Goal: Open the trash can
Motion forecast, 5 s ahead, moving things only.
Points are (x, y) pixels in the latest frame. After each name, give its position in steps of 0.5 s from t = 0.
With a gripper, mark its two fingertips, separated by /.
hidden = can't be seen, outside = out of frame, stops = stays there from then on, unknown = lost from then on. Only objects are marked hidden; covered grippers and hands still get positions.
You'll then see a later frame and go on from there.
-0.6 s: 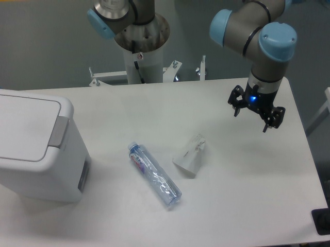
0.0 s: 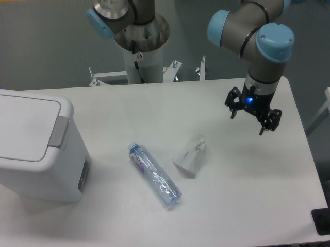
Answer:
gripper: (262, 131)/(235, 116) (246, 146)/(217, 133) (226, 157)/(192, 151) (185, 159)/(149, 151) (142, 137)/(103, 129) (111, 142)/(72, 132) (99, 144)/(61, 132) (99, 145)/(61, 134) (100, 147)/(62, 136) (101, 145)/(62, 134) (194, 148)/(158, 144)

